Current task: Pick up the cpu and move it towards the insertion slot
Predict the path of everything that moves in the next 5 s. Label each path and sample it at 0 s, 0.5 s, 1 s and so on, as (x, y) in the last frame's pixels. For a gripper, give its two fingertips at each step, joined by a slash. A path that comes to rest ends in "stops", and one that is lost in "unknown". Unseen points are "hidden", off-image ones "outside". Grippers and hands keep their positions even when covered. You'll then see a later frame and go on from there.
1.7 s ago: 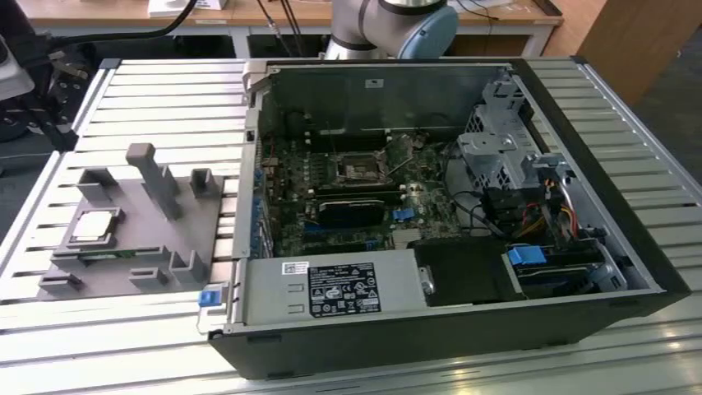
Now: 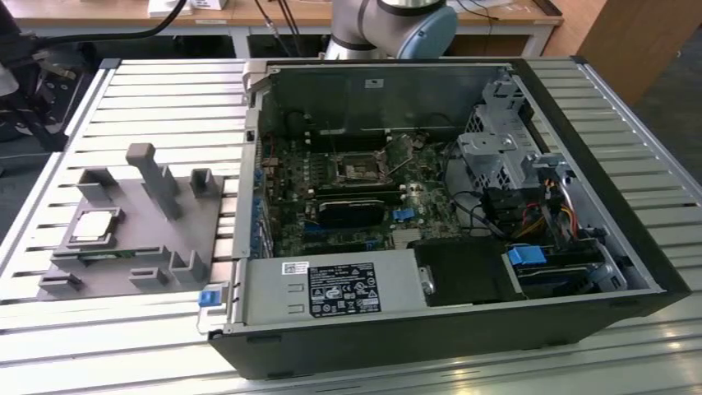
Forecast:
gripper: (56, 145)/(56, 145) (50, 145)/(49, 145) (46, 146)/(45, 146) (45, 147)/(44, 147) (45, 149)/(44, 149) (46, 151)/(45, 151) (47, 152)/(46, 152) (47, 153)/(47, 153) (48, 154)/(48, 154) (50, 156)/(49, 156) (52, 158)/(52, 158)

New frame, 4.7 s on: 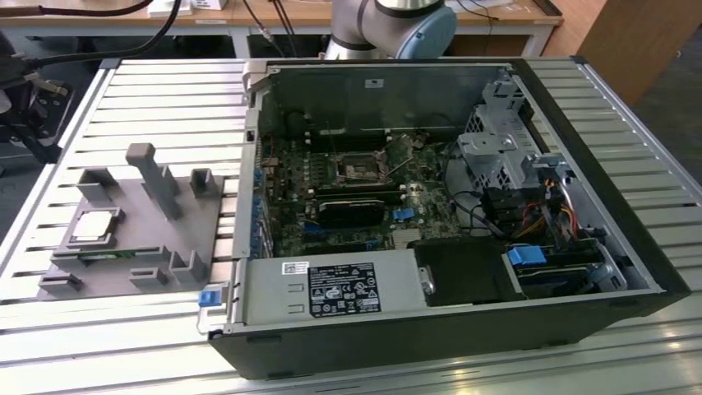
gripper: (51, 157)/(50, 157) (53, 159)/(52, 159) (54, 161)/(54, 161) (55, 162)/(55, 162) (57, 164)/(56, 164) (57, 165)/(57, 165) (58, 166)/(58, 166) (59, 168)/(59, 168) (61, 170)/(61, 170) (63, 172)/(62, 173) (64, 175)/(63, 175)

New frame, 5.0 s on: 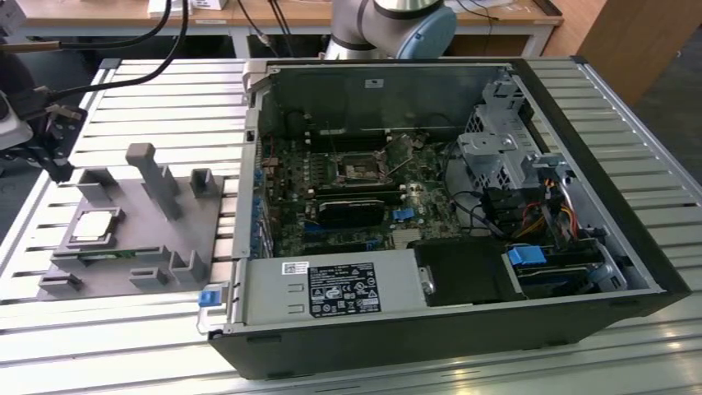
gripper: (64, 175)/(63, 175) (65, 178)/(59, 178) (72, 179)/(50, 180) (79, 179)/(41, 181) (82, 180)/(39, 183) (84, 181)/(40, 184) (84, 182)/(41, 185) (85, 183)/(42, 186) stops

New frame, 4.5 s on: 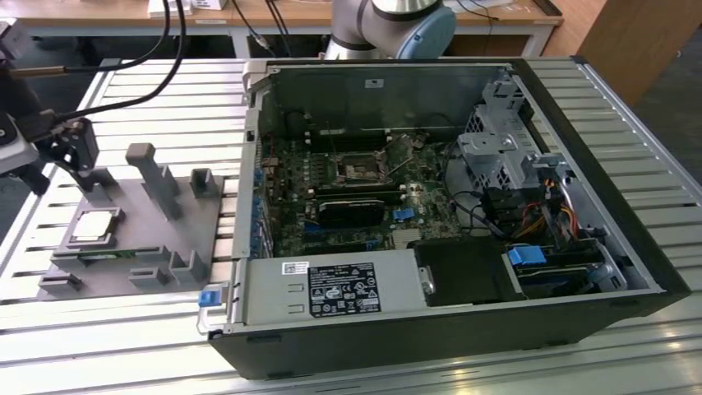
gripper: (87, 186)/(45, 189) (88, 187)/(45, 190) (88, 187)/(46, 190) (89, 188)/(47, 191) (89, 189)/(48, 192) (90, 190)/(49, 193) (91, 192)/(50, 194) (93, 194)/(52, 196) (94, 195)/(54, 198) (96, 198)/(55, 201) (103, 200)/(53, 204)

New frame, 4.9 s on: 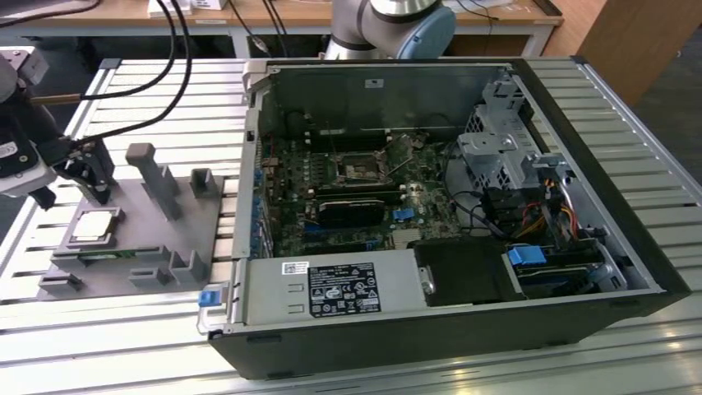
gripper: (102, 199)/(52, 203) (105, 203)/(55, 206) (106, 206)/(56, 209) (106, 209)/(57, 212) (107, 212)/(59, 215) (108, 215)/(61, 218) (109, 217)/(61, 220) (111, 219)/(64, 222) (112, 220)/(66, 223) stops

